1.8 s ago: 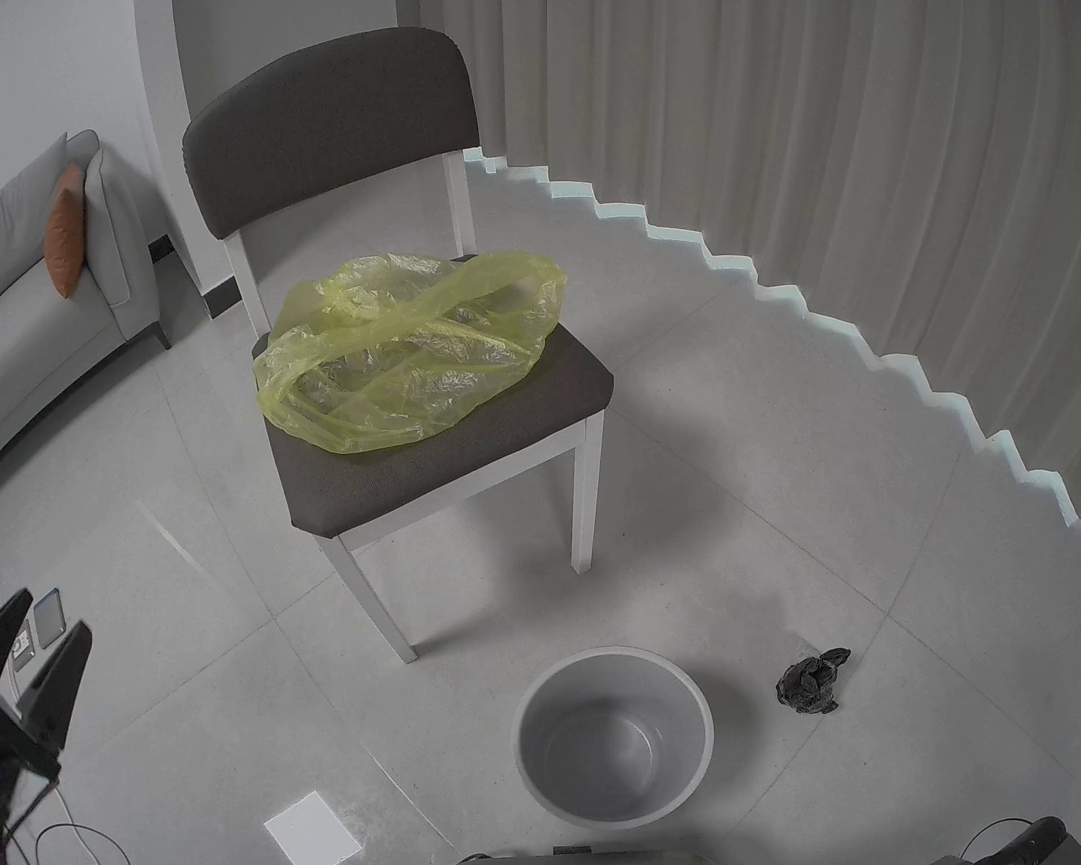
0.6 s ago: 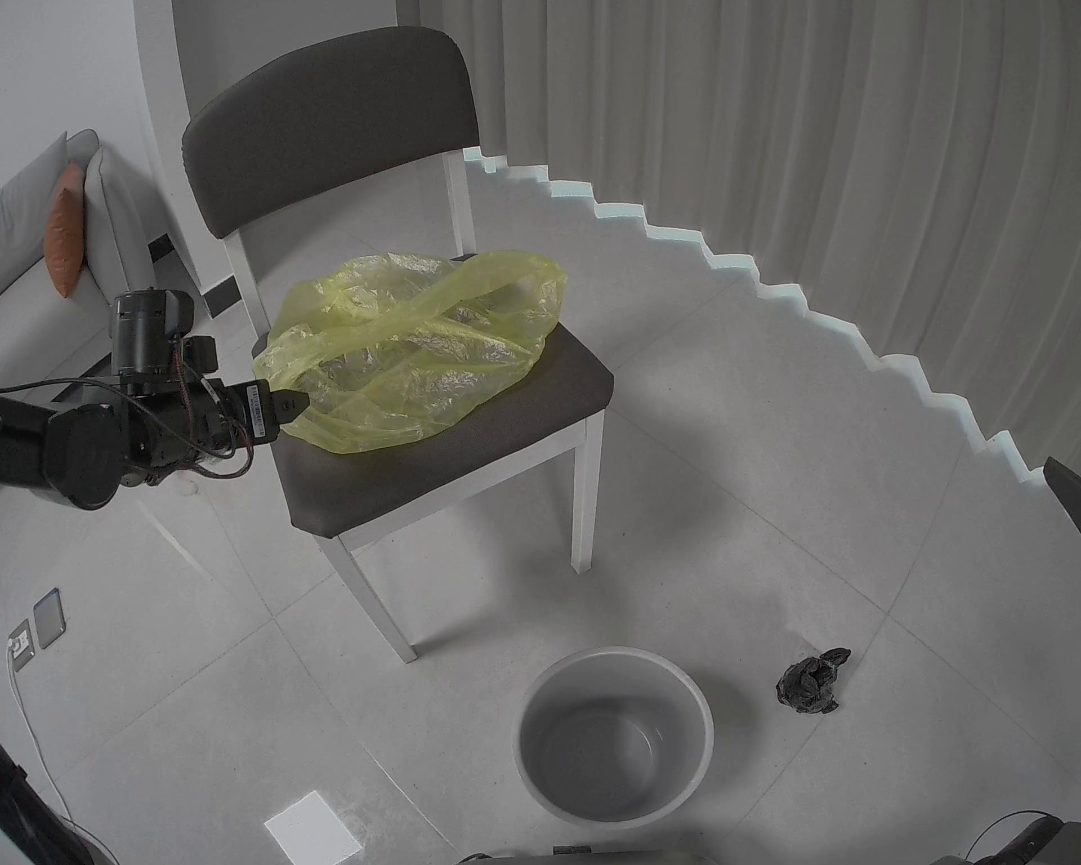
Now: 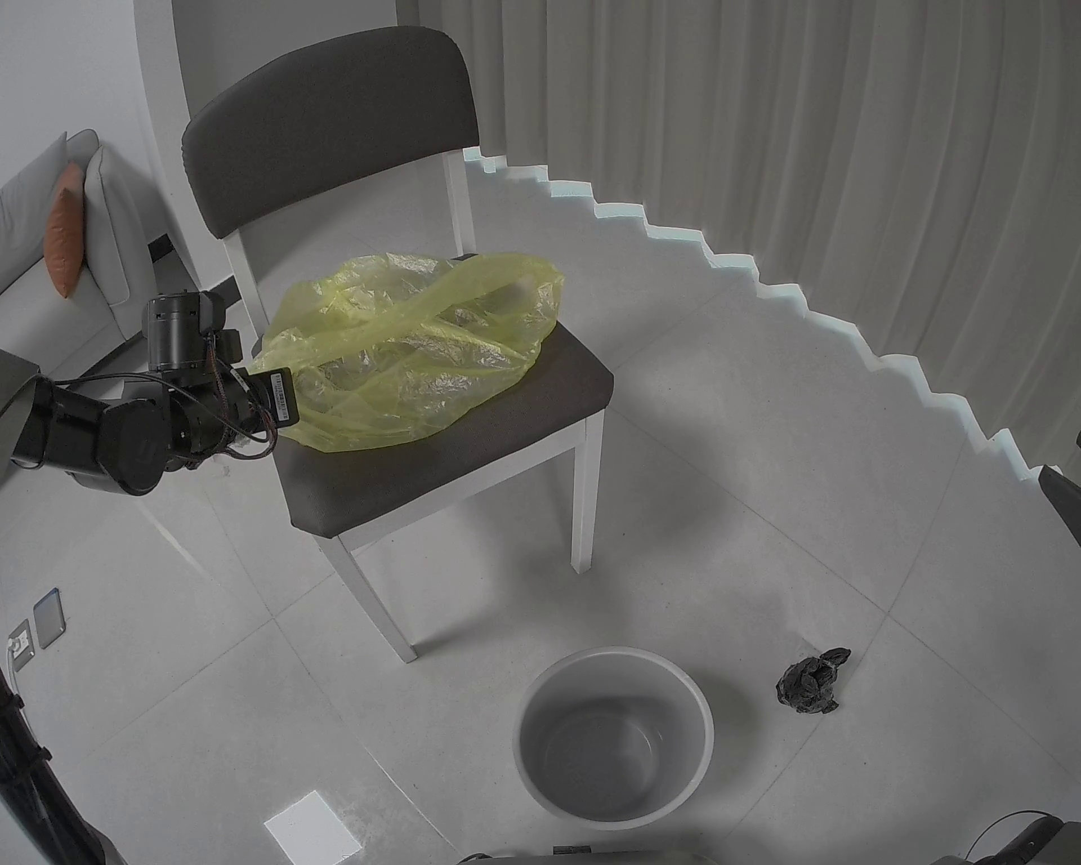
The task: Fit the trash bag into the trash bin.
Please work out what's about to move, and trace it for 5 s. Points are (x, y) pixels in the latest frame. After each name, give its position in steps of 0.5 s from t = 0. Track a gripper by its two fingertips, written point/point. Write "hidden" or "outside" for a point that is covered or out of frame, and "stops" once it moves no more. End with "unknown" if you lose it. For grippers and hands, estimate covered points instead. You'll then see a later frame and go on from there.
yellow plastic trash bag: (407, 350) (416, 333) (360, 340) (382, 456) (478, 449) (549, 490) (550, 497) (551, 503) (550, 504) (559, 530) (573, 560)
robot's left gripper: (278, 399)/(288, 397) (296, 340)/(300, 340) (291, 320)/(295, 322) (316, 371)/(320, 377) (385, 433)/(388, 441) (424, 463)/(427, 473) (436, 446)/(439, 455) (433, 423)/(437, 433) (431, 425)/(434, 435) (453, 478)/(456, 489) (435, 461)/(441, 465)
robot's right gripper: (1046, 469)/(1080, 440) (1043, 479)/(1076, 445) (1027, 505)/(1057, 460) (964, 488)/(997, 447) (882, 455)/(923, 427) (811, 444)/(861, 420) (787, 560)/(837, 517) (773, 645)/(822, 586) (765, 637)/(813, 580) (789, 611)/(792, 609) (788, 612)/(791, 609)

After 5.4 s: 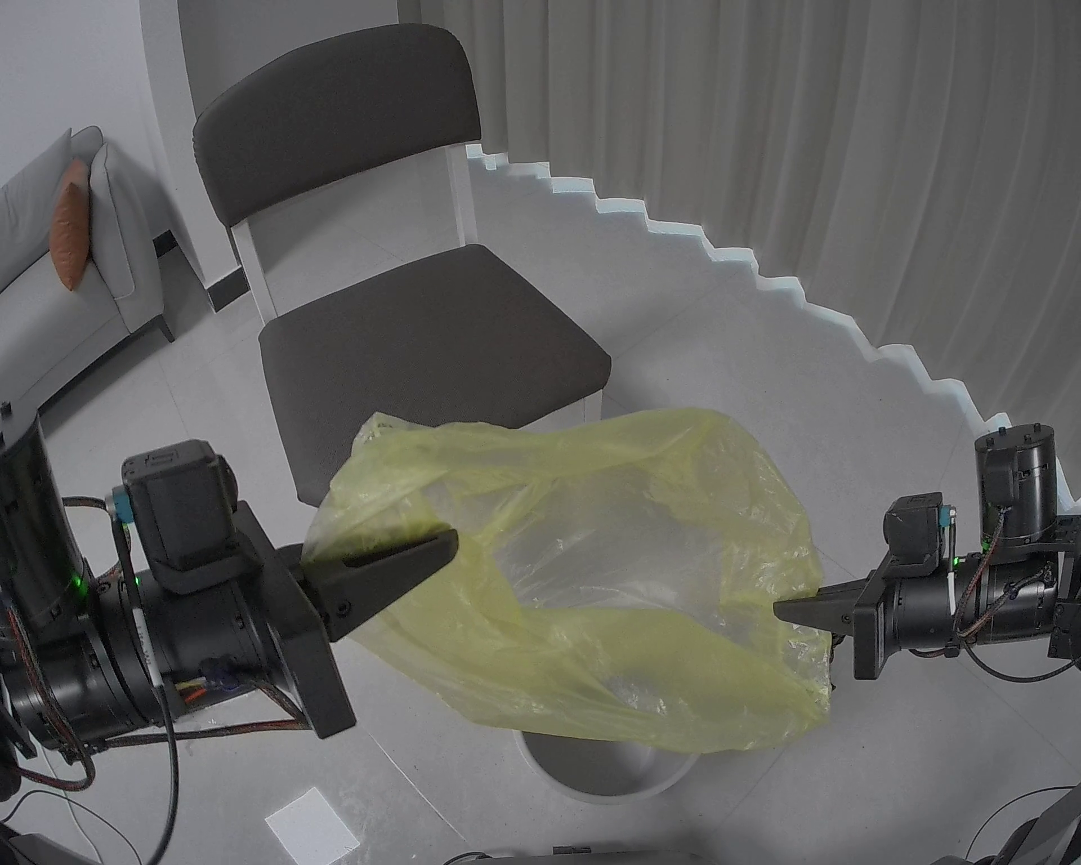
yellow plastic trash bag: (583, 578) (600, 576) (625, 554) (657, 590) (663, 641) (649, 662) (628, 659) (607, 656) (605, 674) (604, 696) (602, 690)
robot's left gripper: (450, 548)/(456, 553) (472, 529)/(478, 531) (516, 527)/(521, 529) (558, 575)/(563, 577) (569, 657)/(574, 658) (535, 728)/(539, 729) (508, 728)/(512, 729) (502, 674)/(505, 674) (492, 691)/(496, 692) (484, 737)/(488, 738) (499, 710)/(502, 711)
robot's right gripper: (778, 610)/(781, 607) (769, 593)/(771, 591) (759, 588)/(762, 586) (774, 611)/(777, 609) (769, 644)/(771, 642) (737, 685)/(739, 683) (711, 703)/(713, 701) (678, 661)/(681, 660) (722, 672)/(725, 671) (710, 701)/(713, 700) (701, 678)/(703, 677)

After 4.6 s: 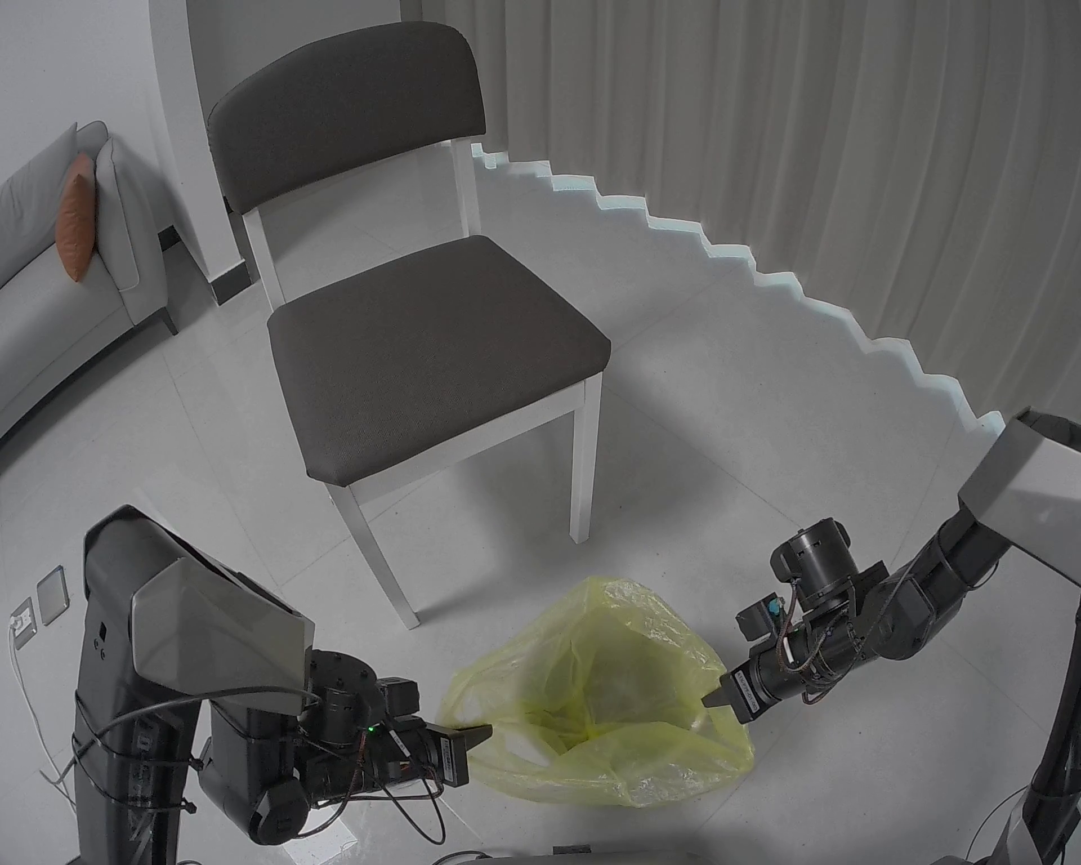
yellow plastic trash bag: (603, 699) (601, 688) (600, 694) (601, 690) (602, 686) (603, 683) (607, 673) (605, 671) (605, 681) stops
robot's left gripper: (487, 733)/(491, 734) (496, 717)/(499, 718) (478, 729)/(482, 730) (497, 695)/(501, 696) (498, 694)/(501, 695) (502, 698)/(505, 699) (503, 690)/(507, 691) (492, 671)/(495, 672) (498, 691)/(501, 691) (493, 713)/(497, 713) (492, 716)/(496, 717)
robot's right gripper: (706, 702)/(709, 700) (701, 677)/(704, 676) (706, 683)/(709, 681) (685, 683)/(740, 655) (669, 663)/(724, 634) (681, 636)/(687, 632) (702, 603)/(704, 602) (691, 610)/(693, 608) (685, 630)/(699, 622) (669, 634)/(726, 596) (631, 699)/(688, 646)

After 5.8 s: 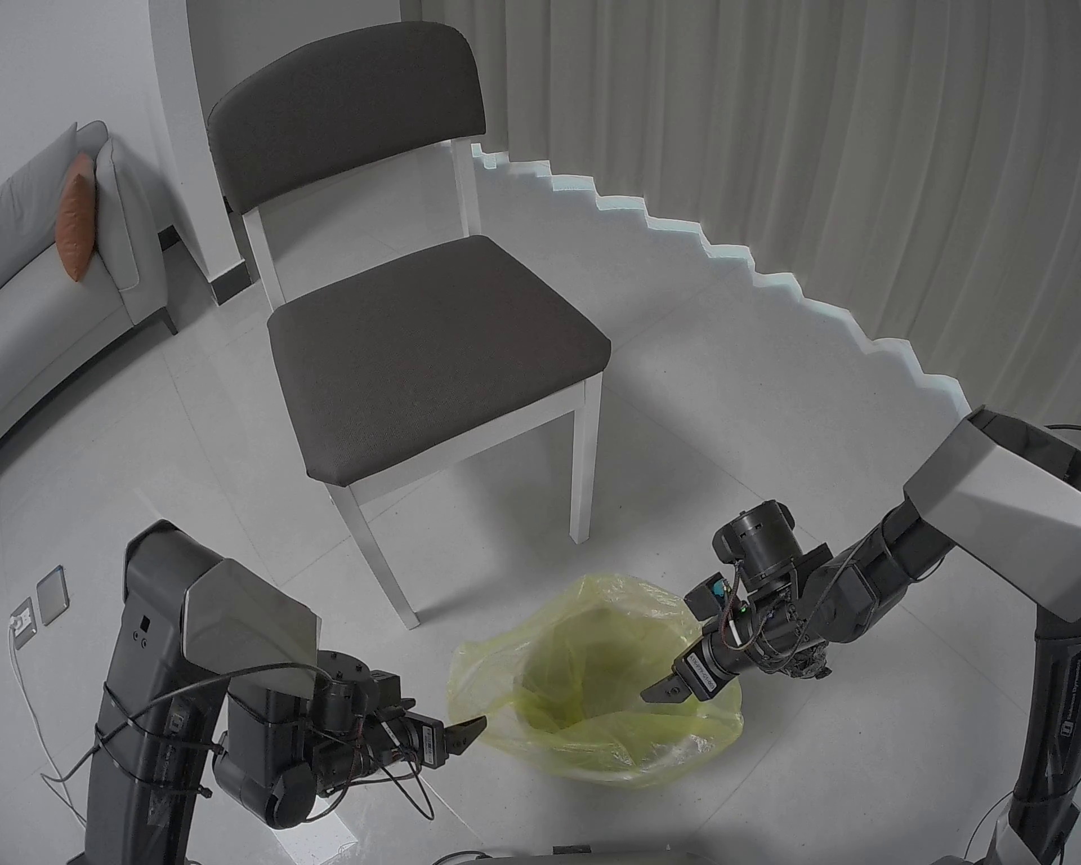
yellow plastic trash bag: (601, 681) (603, 681) (604, 682) (605, 683) (606, 684) (606, 684) (605, 668) (602, 642) stops
crumpled black plastic wad: (804, 647) (804, 647) (804, 647) (804, 647) (804, 647) (804, 647) (801, 636) (796, 617) stops
robot's left gripper: (416, 706)/(483, 726) (413, 651)/(480, 667) (430, 644)/(496, 667) (411, 640)/(477, 663) (433, 635)/(497, 655) (435, 616)/(501, 638) (409, 584)/(479, 598) (412, 586)/(483, 602) (423, 591)/(494, 609) (418, 595)/(490, 614) (413, 597)/(485, 616)
robot's right gripper: (646, 694)/(702, 647) (657, 665)/(713, 624) (674, 649)/(729, 613) (707, 631)/(761, 599) (724, 622)/(778, 592) (745, 620)/(798, 591) (760, 618)/(812, 592) (757, 610)/(808, 585) (671, 651)/(724, 611) (618, 646)/(673, 596) (610, 669)/(656, 609)

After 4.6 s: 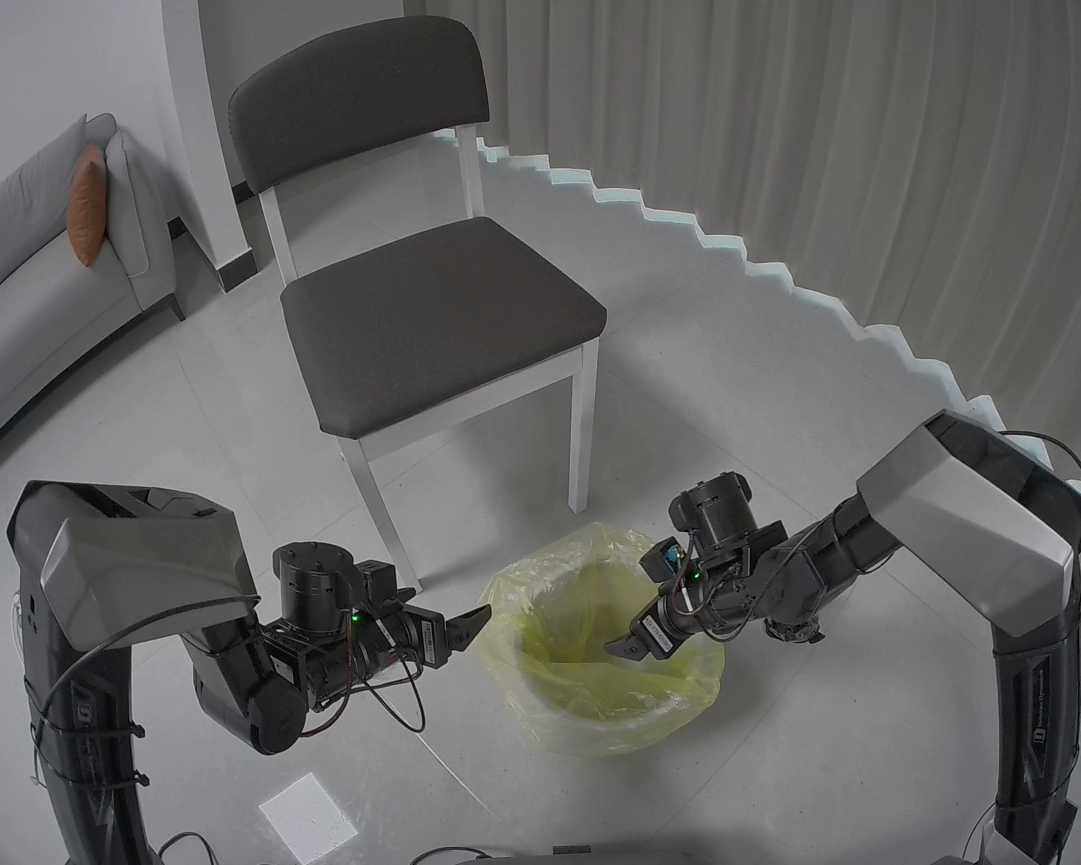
crumpled black plastic wad: (796, 613) (796, 613) (796, 613) (796, 613) (796, 613) (796, 613) (796, 613) (796, 613) (798, 615) (808, 607) (815, 587)
robot's left gripper: (417, 596)/(489, 615) (412, 596)/(484, 616) (412, 599)/(485, 620) (413, 602)/(486, 623) (410, 605)/(483, 625) (409, 608)/(481, 628) (407, 616)/(479, 635) (408, 620)/(479, 639) (408, 622)/(479, 642) (398, 617)/(471, 635) (374, 606)/(452, 627)
robot's right gripper: (609, 645)/(664, 594) (606, 678)/(651, 618) (600, 732)/(639, 667) (652, 663)/(699, 605) (739, 582)/(788, 541) (776, 579)/(824, 548) (774, 596)/(821, 566) (781, 603)/(827, 574) (806, 596)/(809, 594) (818, 598)/(820, 596) (846, 561)/(849, 559)

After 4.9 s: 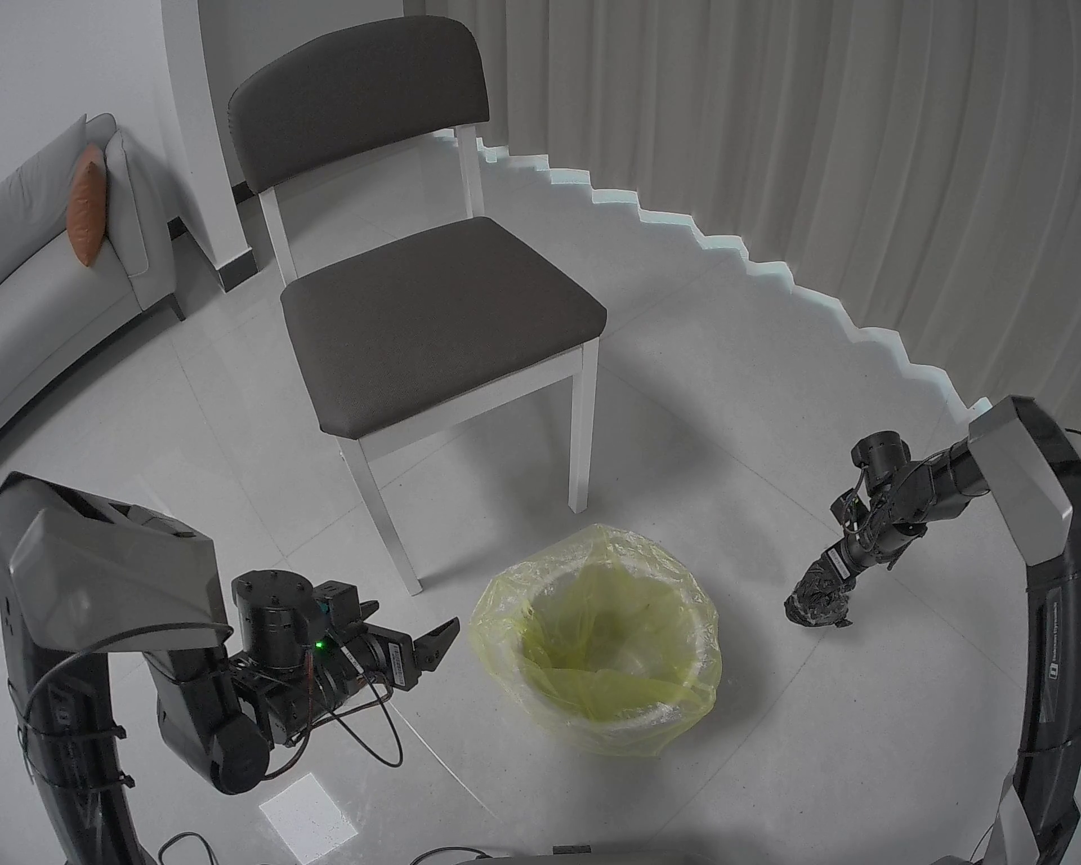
crumpled black plastic wad: (821, 593) (789, 565) (757, 537) (729, 533) (720, 550) (730, 547) (740, 544) (723, 555) (665, 588) (638, 639) (584, 672)
robot's left gripper: (380, 609)/(457, 629) (344, 600)/(427, 624) (327, 625)/(411, 653) (334, 636)/(419, 667) (337, 639)/(423, 668) (338, 639)/(423, 668) (346, 628)/(431, 654) (368, 618)/(447, 633) (353, 626)/(434, 643) stops
robot's right gripper: (840, 568)/(842, 567) (862, 520)/(865, 518) (795, 485)/(798, 482) (753, 502)/(756, 499) (734, 527)/(736, 524) (740, 545)/(743, 542) (743, 545)/(746, 543) (756, 518)/(759, 515) (685, 562)/(688, 558) (649, 612)/(651, 608) (616, 651)/(669, 582)

